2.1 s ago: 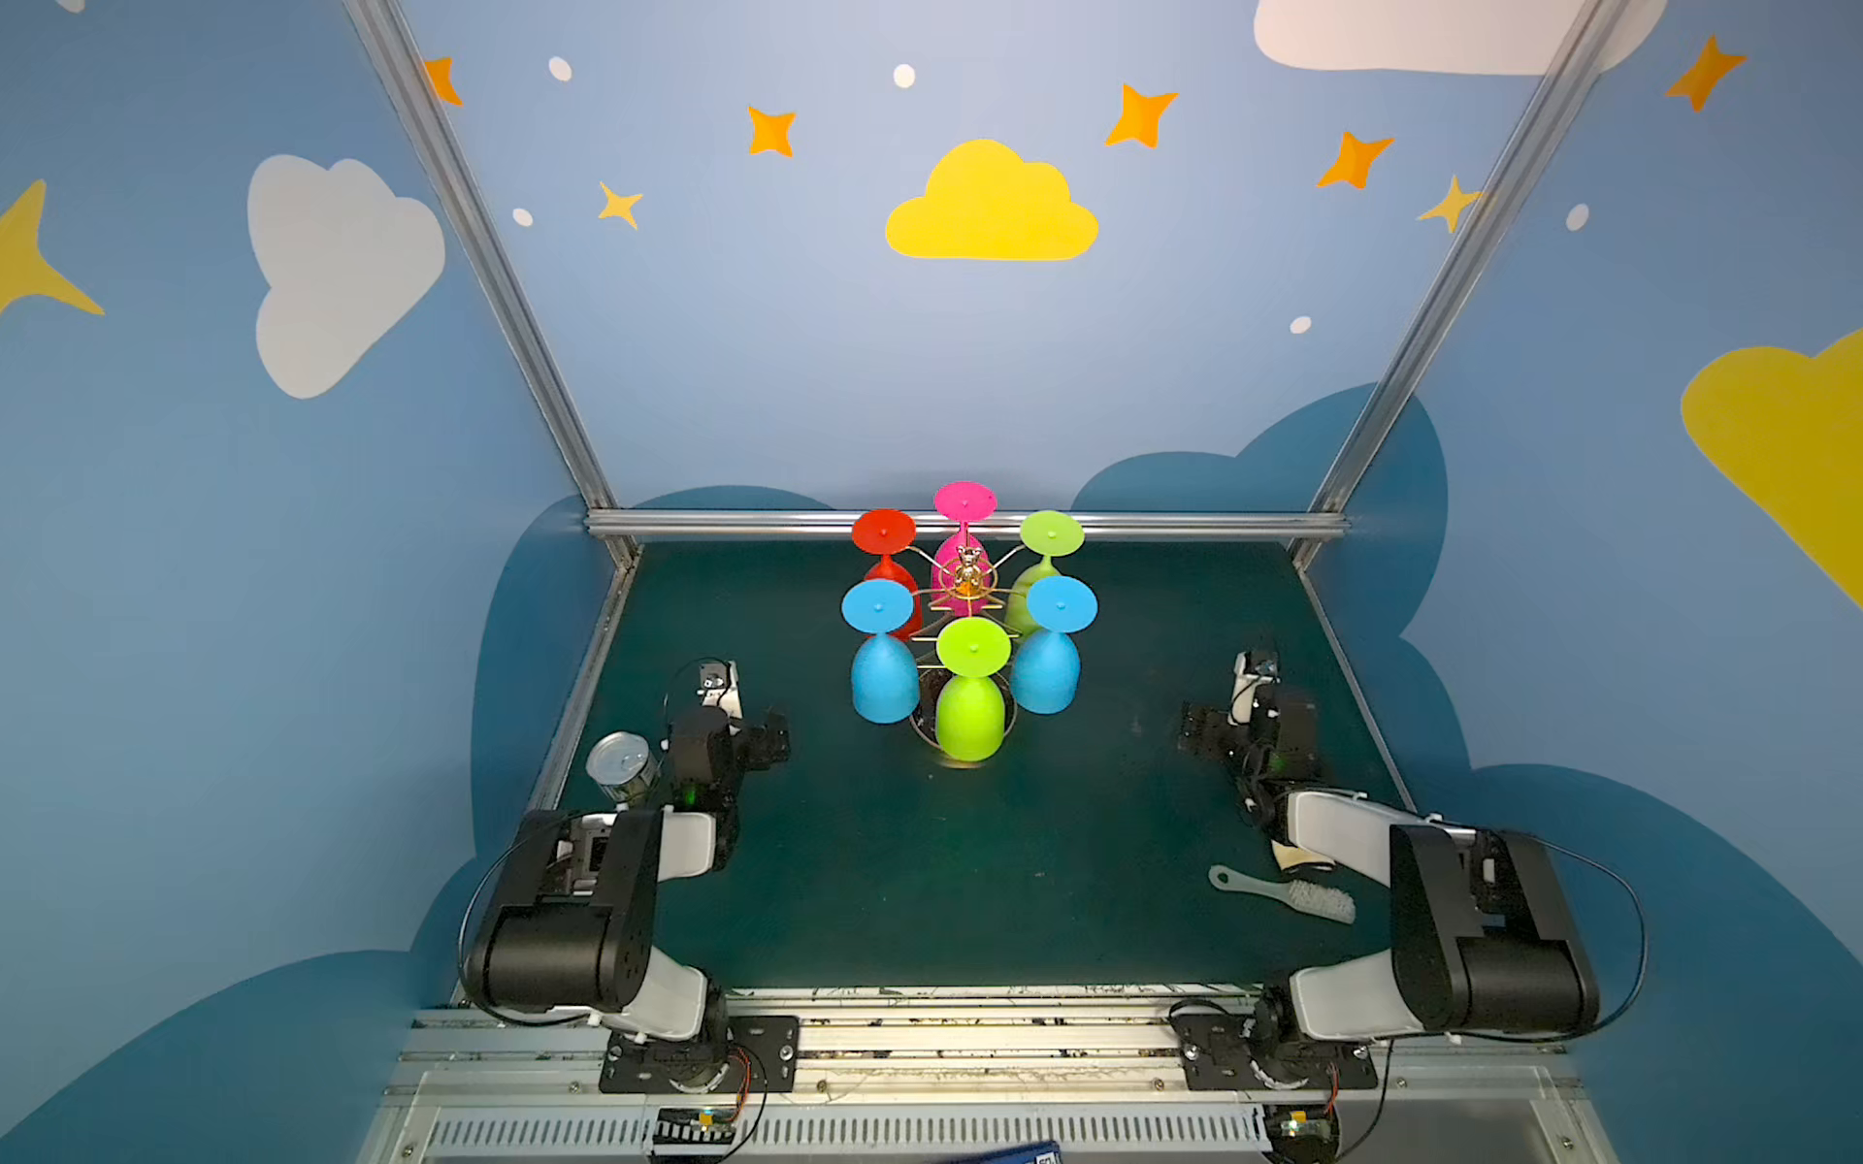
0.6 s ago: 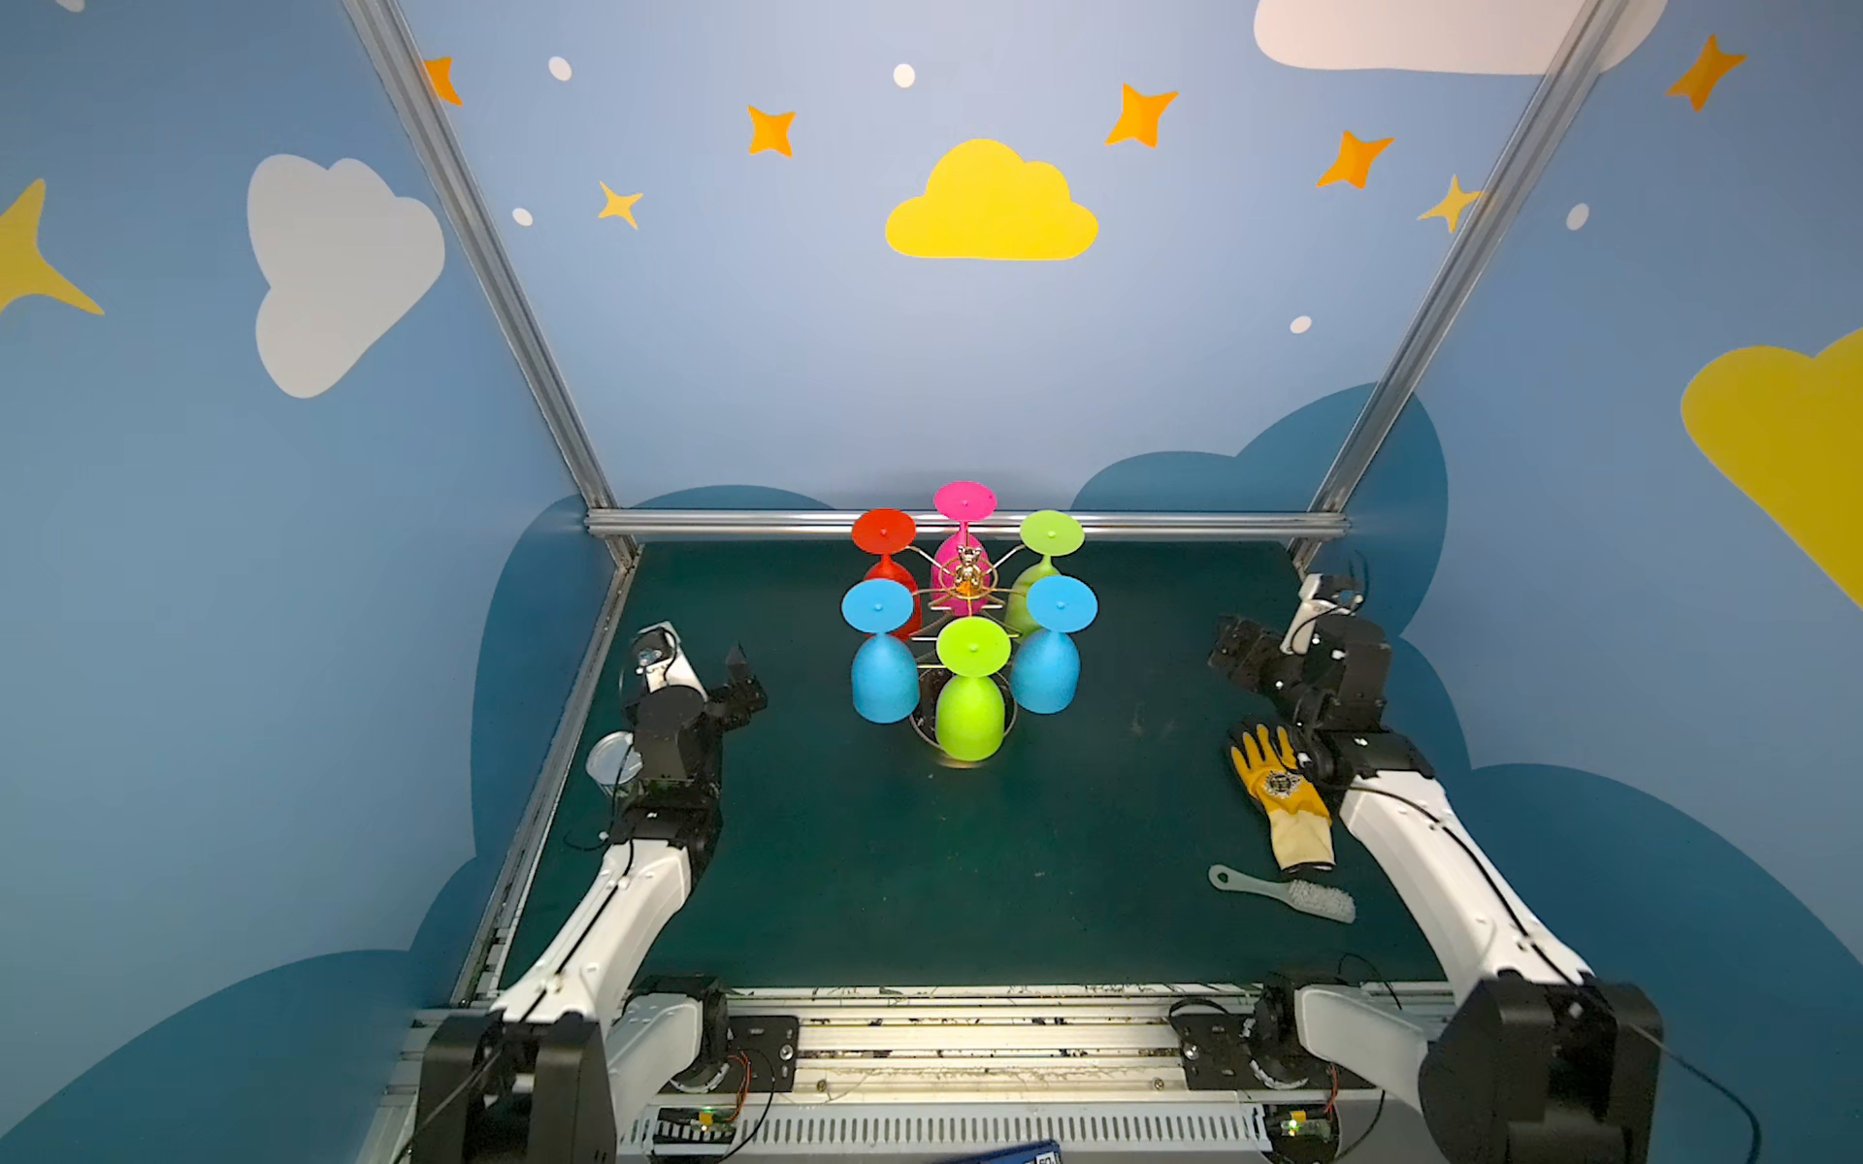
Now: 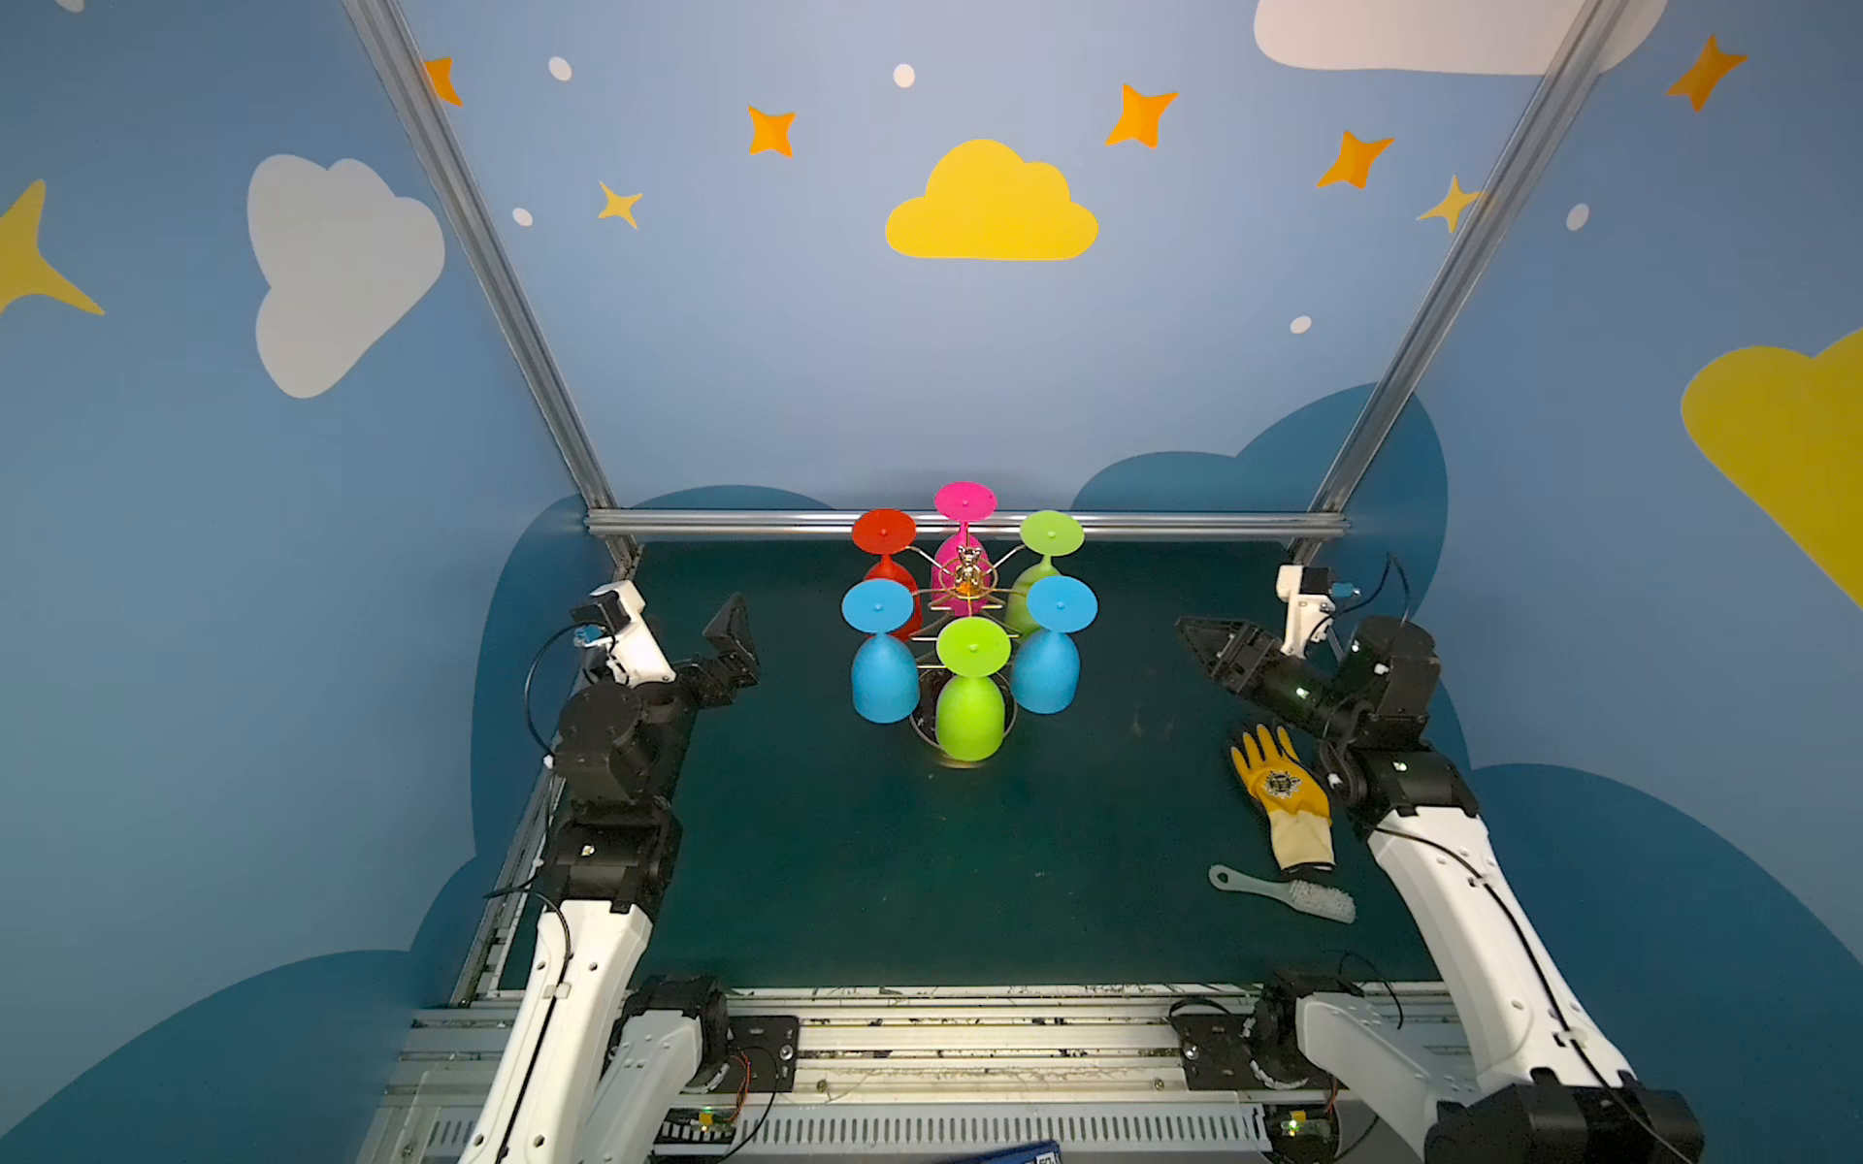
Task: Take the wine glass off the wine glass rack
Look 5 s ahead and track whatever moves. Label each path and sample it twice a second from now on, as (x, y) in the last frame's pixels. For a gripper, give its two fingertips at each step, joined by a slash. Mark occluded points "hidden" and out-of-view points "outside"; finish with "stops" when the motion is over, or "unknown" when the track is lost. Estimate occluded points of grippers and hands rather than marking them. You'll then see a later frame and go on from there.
blue plastic wine glass: (1051, 646) (1051, 646) (1051, 645) (1051, 643) (1052, 633) (1053, 622) (1049, 613) (1043, 605) (1034, 610) (1030, 634) (1070, 650)
left gripper: (739, 594)/(754, 658) (766, 626)/(768, 684) stops
right gripper: (1179, 620)/(1179, 634) (1097, 599)/(1100, 614) (1086, 595)/(1089, 608) (1074, 591)/(1077, 602) (1072, 584)/(1074, 594) (1069, 578)/(1072, 586) (1058, 570)/(1061, 579) (1044, 563)/(1047, 572) (1032, 568)/(1035, 577) (1030, 591)/(1033, 600) (1068, 611)/(1070, 619)

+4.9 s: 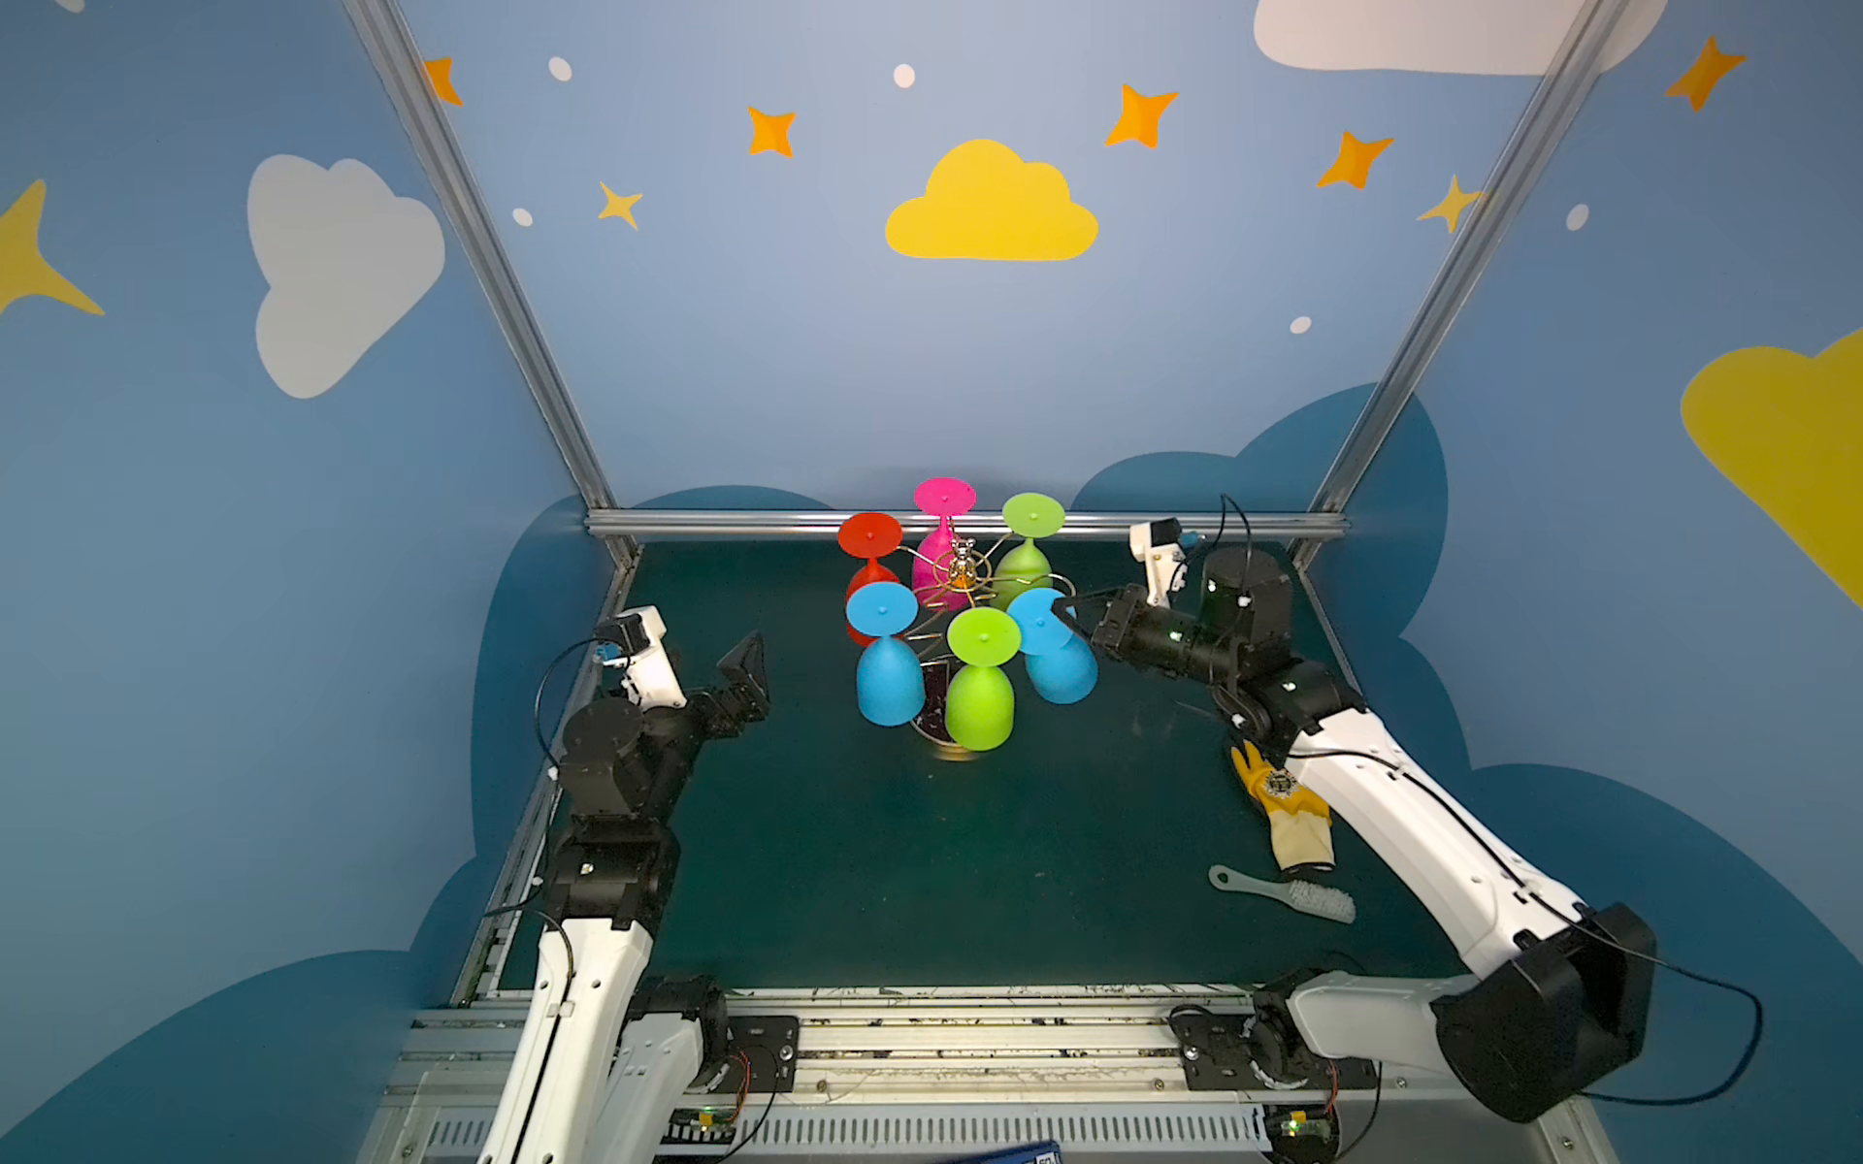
blue plastic wine glass: (1054, 646) (1135, 666) (1153, 605) (1071, 602) (1047, 593) (1027, 581) (1022, 562) (1023, 546) (1044, 541) (1065, 535) (1062, 555)
left gripper: (757, 631)/(766, 687) (766, 620)/(768, 678) (902, 573)/(934, 608) (1022, 588)/(1042, 623) (1023, 578)/(1034, 598) (1023, 565)/(1026, 573) (1014, 537)/(1017, 544) (1005, 514)/(1007, 522) (996, 510)/(991, 530) (987, 506)/(975, 538) (990, 521)/(985, 547)
right gripper: (1051, 605)/(1054, 614) (1135, 631)/(1135, 640) (1153, 597)/(1153, 605) (1080, 605)/(1080, 614) (1095, 591)/(1073, 617) (1102, 575)/(1062, 618) (1080, 553)/(1032, 609) (1064, 539)/(1009, 602) (1070, 554)/(1020, 598) (1077, 570)/(1030, 594) (1075, 593)/(1034, 616)

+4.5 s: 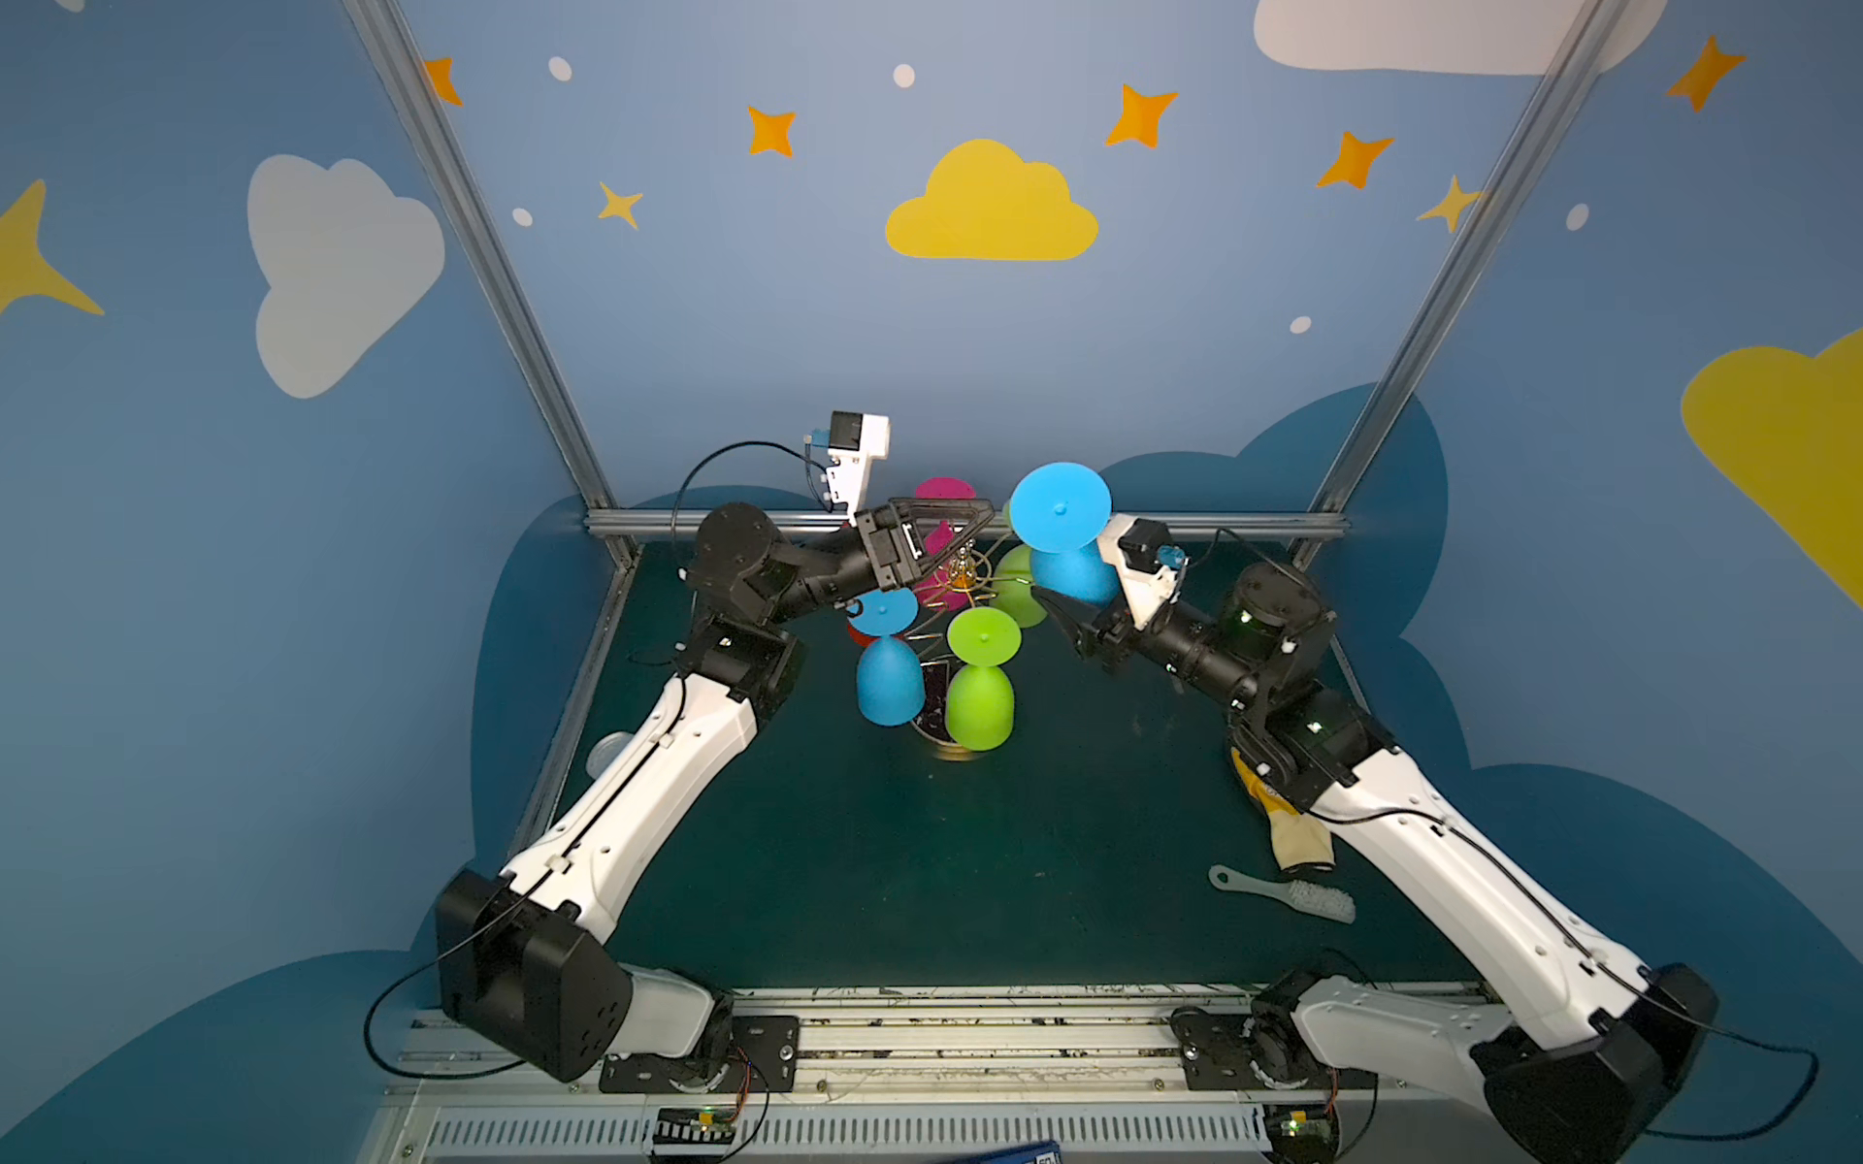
blue plastic wine glass: (1065, 535) (1062, 555) (1058, 574) (1054, 594) (1056, 598) (1048, 576) (1043, 561) (1047, 573) (1055, 582) (1062, 579) (1169, 606)
left gripper: (987, 506)/(975, 538) (990, 521)/(985, 547) (993, 535)/(995, 556) (996, 550)/(1004, 565) (993, 545)/(999, 555) (959, 529)/(967, 538) (933, 521)/(941, 529) (940, 534)/(948, 541) (948, 540)/(963, 553) (940, 533)/(990, 567) (826, 533)/(837, 582)
right gripper: (1077, 570)/(1030, 594) (1075, 593)/(1034, 616) (1073, 615)/(1038, 638) (1071, 637)/(1042, 661) (1071, 637)/(1042, 661) (1123, 614)/(1079, 654) (1173, 592)/(1122, 637) (1154, 583)/(1122, 601) (1124, 576)/(1108, 594) (1124, 576)/(1115, 594) (1228, 605)/(1222, 618)

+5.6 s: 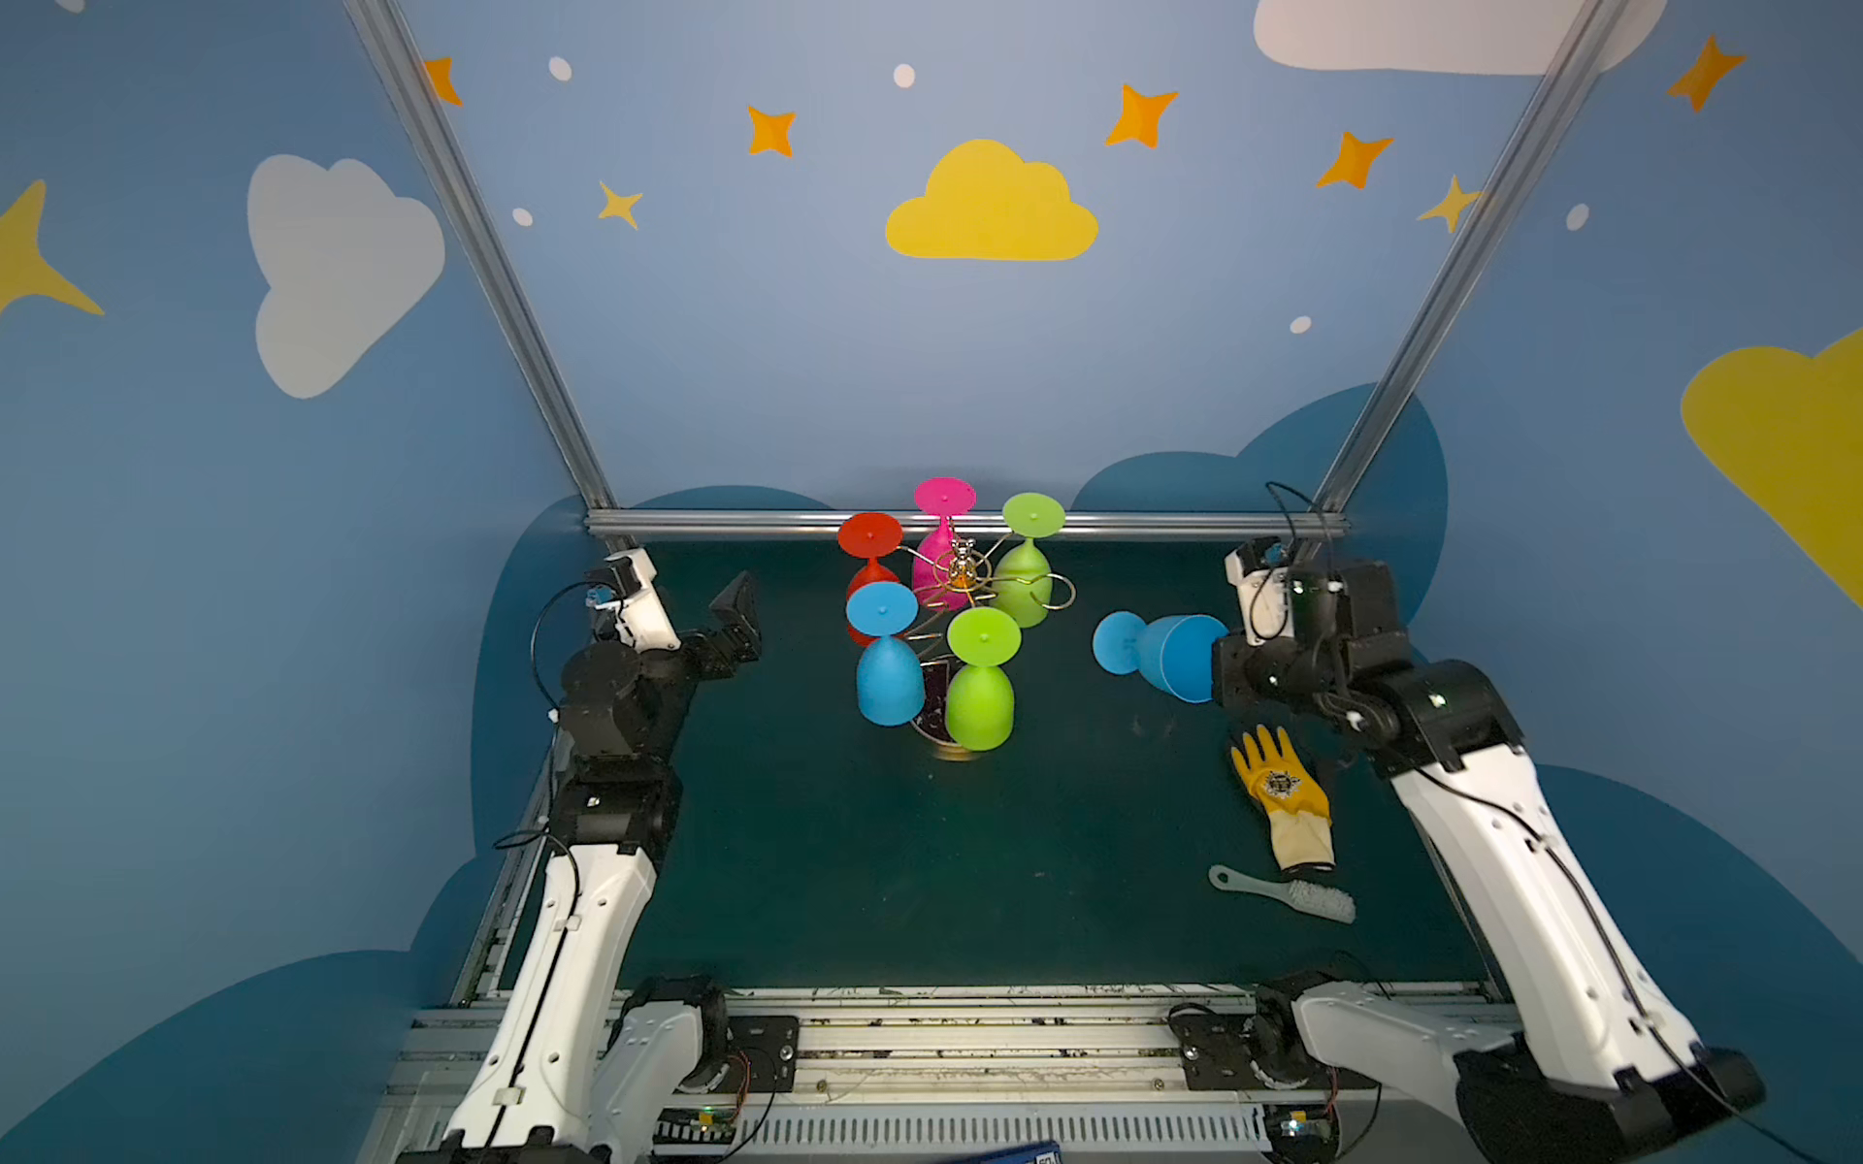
blue plastic wine glass: (1170, 652) (1141, 614) (1124, 588) stops
right gripper: (1211, 646)/(1211, 663) (1164, 591)/(1167, 605) (1141, 562)/(1147, 576) (1124, 562)/(1129, 576) (1121, 567)/(1127, 582) (1118, 565)/(1127, 579) (1124, 556)/(1129, 570) (1153, 521)/(1150, 544) (1156, 596)/(1159, 611) (1060, 660)/(1057, 675) (1023, 648)/(1023, 663)

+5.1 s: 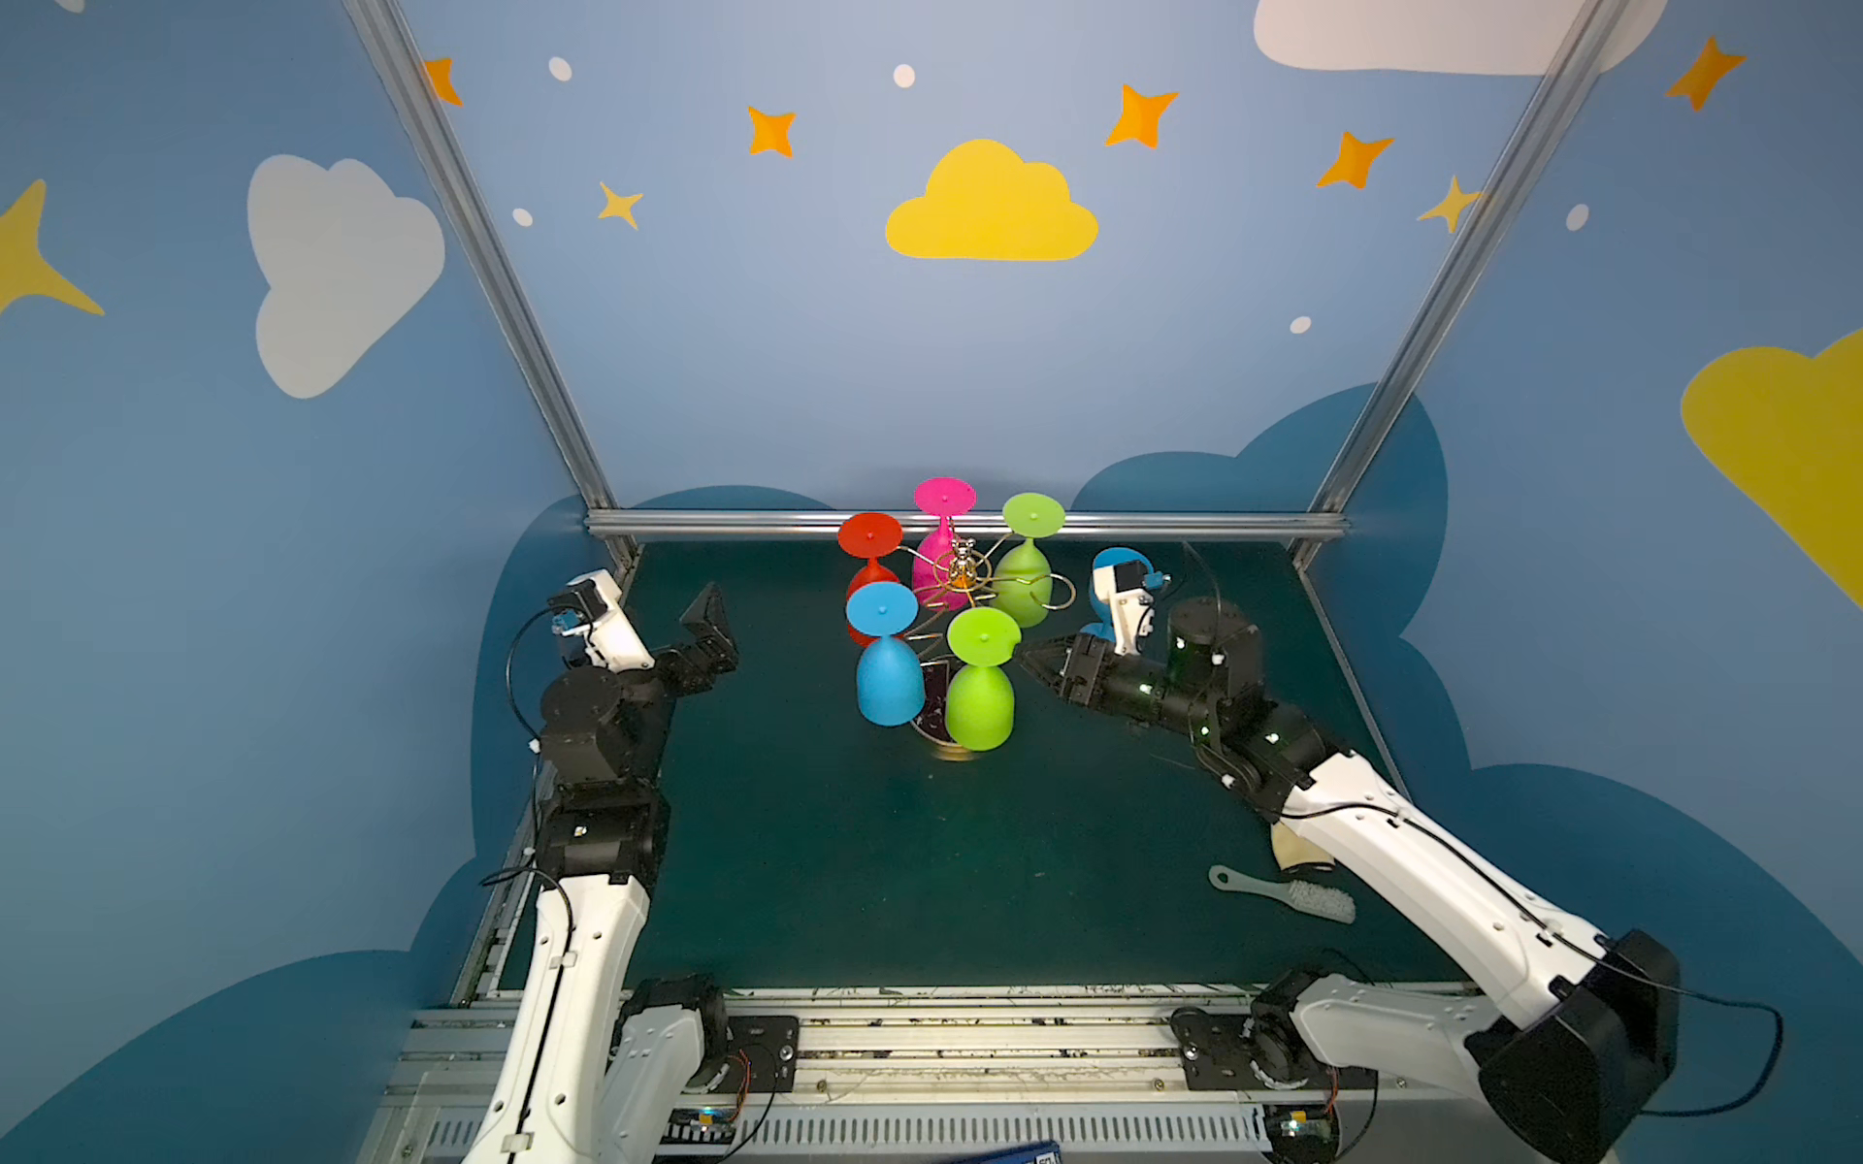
green plastic wine glass: (981, 681) (981, 681) (990, 662) (993, 658) (991, 652) (990, 646) (981, 637) stops
right gripper: (1016, 646)/(1016, 661) (998, 631)/(1001, 643) (996, 622)/(998, 631) (996, 620)/(998, 629) (997, 612)/(1000, 621) (998, 602)/(1001, 611) (990, 596)/(993, 605) stops

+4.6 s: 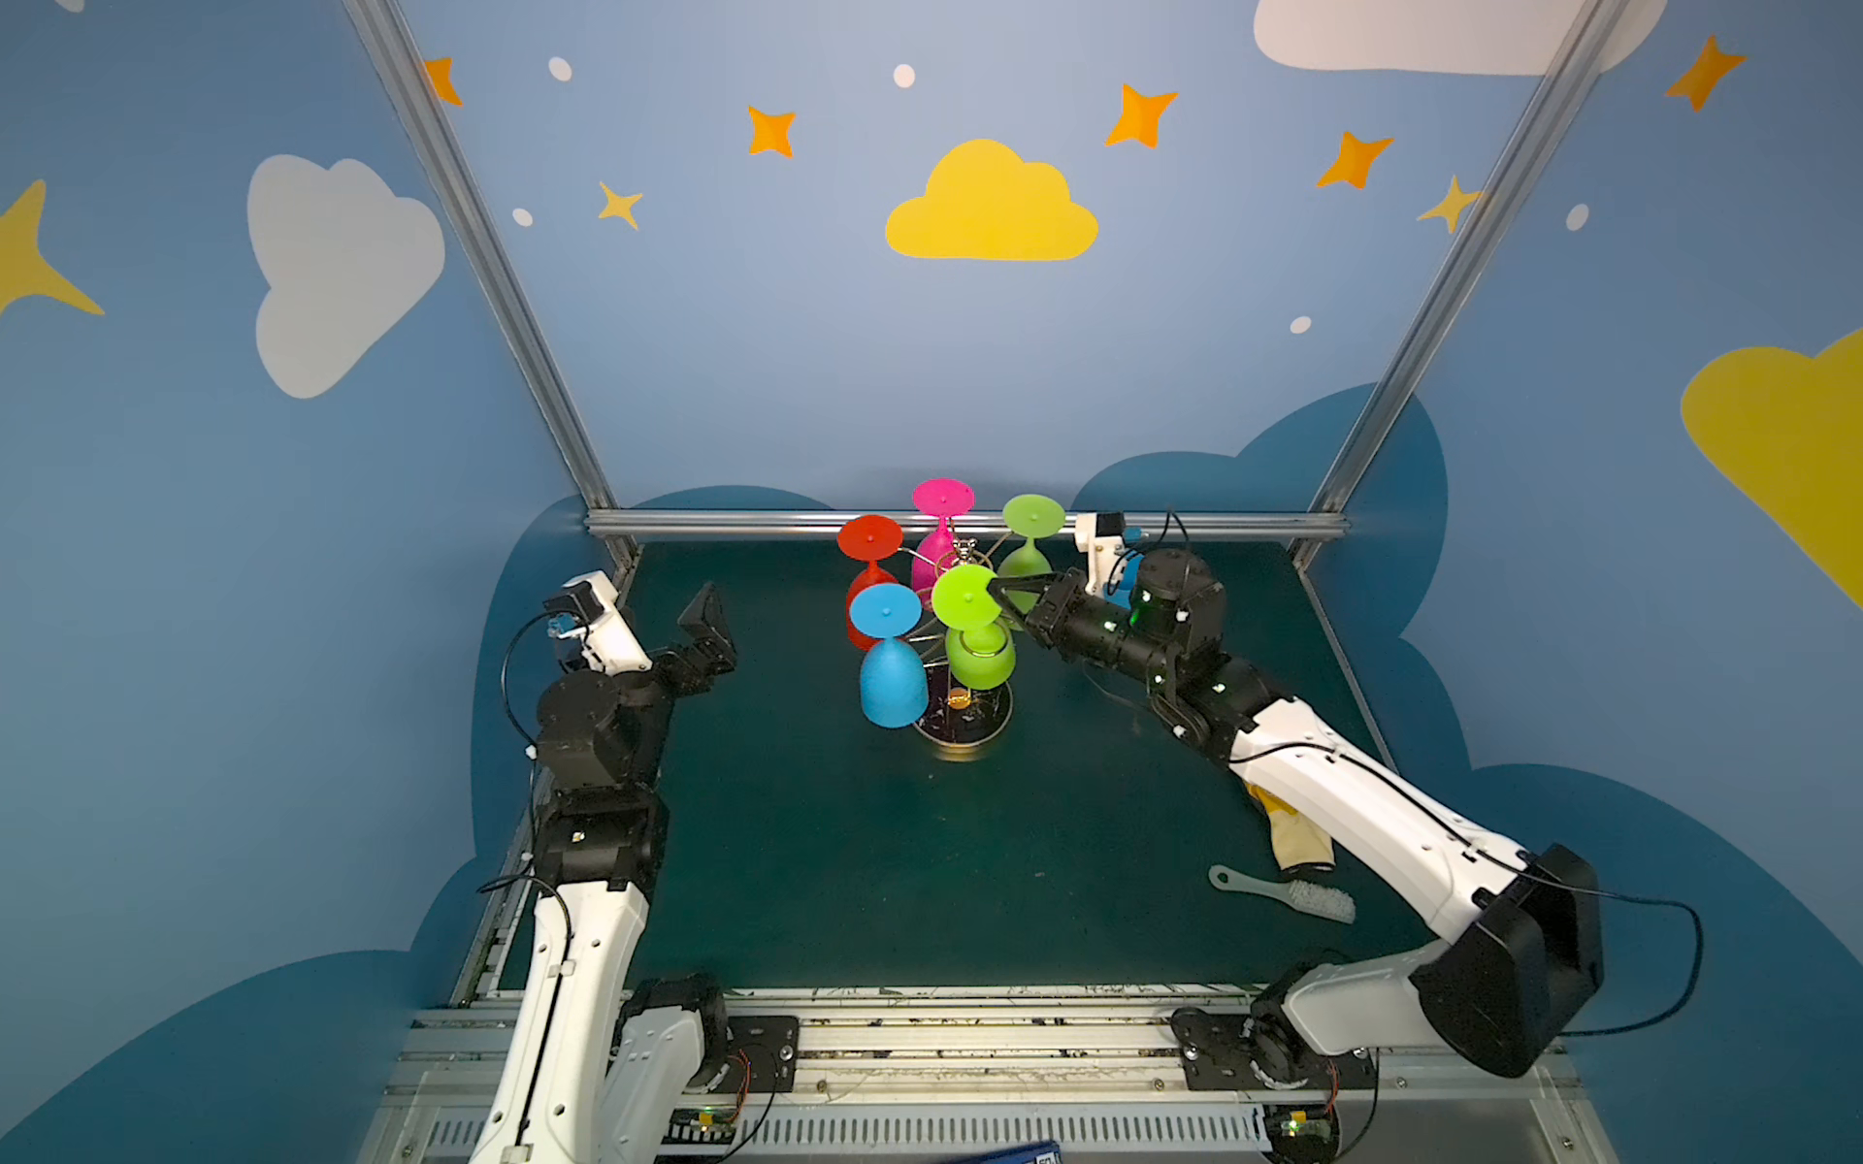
green plastic wine glass: (975, 626) (969, 634) (958, 649) (1014, 639) (1070, 628) (1113, 602) (1067, 560) (1020, 559) (1007, 562) (995, 548) (989, 538)
left gripper: (710, 582)/(731, 640) (710, 582)/(731, 640) (710, 582)/(731, 640) (713, 568)/(746, 606) (716, 555)/(762, 572) (761, 548)/(808, 551) (918, 561)/(939, 582) (979, 573)/(988, 592) (987, 576)/(991, 585) (976, 547)/(979, 556) (971, 528)/(974, 537)
right gripper: (987, 582)/(987, 591) (978, 591)/(978, 599) (964, 608)/(964, 617) (1020, 606)/(1020, 615) (1076, 604)/(1076, 613) (1119, 590)/(1119, 598) (1076, 558)/(1076, 566) (1030, 556)/(1030, 565) (1012, 559)/(1012, 569) (1080, 546)/(1043, 593) (1086, 531)/(1032, 613)

